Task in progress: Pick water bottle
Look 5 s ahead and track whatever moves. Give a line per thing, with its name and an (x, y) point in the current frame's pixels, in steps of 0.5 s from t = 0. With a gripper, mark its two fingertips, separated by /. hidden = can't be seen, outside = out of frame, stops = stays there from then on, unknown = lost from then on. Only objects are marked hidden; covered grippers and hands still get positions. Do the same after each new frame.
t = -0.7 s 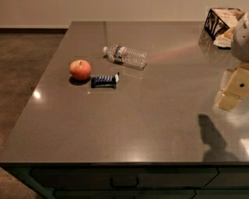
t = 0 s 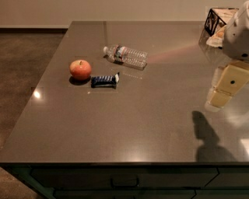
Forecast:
clear plastic water bottle: (126, 56) (126, 56) (126, 56) (126, 56) (126, 56) (126, 56) (126, 56) (126, 56) (126, 56) (127, 54) (127, 48)
robot gripper: (211, 110)/(215, 85) (189, 97)/(192, 75) (167, 85)/(169, 65) (152, 79)/(155, 60) (142, 73)/(145, 56) (135, 69)/(138, 53) (130, 68)/(133, 52) (128, 68)/(131, 53) (129, 66)/(131, 54) (131, 60)/(133, 53) (133, 54)/(135, 46)

